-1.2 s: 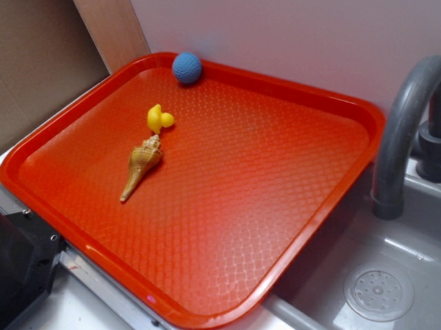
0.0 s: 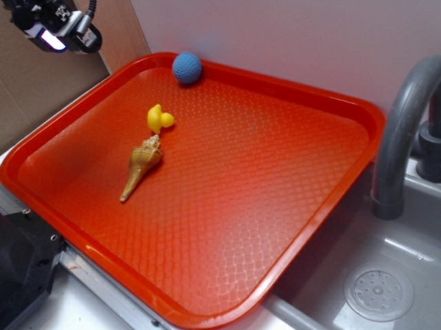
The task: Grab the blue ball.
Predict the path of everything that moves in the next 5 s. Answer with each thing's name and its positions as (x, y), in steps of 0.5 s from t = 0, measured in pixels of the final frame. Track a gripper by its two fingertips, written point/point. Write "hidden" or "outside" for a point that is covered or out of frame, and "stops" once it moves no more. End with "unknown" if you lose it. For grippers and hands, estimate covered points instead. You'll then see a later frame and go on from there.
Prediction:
blue dimpled ball: (187, 68) (187, 68) (188, 68) (191, 69) (195, 70) (195, 70) (185, 67) (176, 64) hidden (165, 63) (164, 63)
robot's right gripper: (65, 42)/(93, 41) (92, 71)/(126, 70) (135, 75)/(169, 74) (154, 78)/(186, 79) (159, 85)/(188, 93) (168, 85)/(195, 92) (173, 83)/(202, 90) (162, 74)/(192, 78) (148, 66)/(181, 68) (147, 66)/(175, 67) (152, 66)/(172, 67)

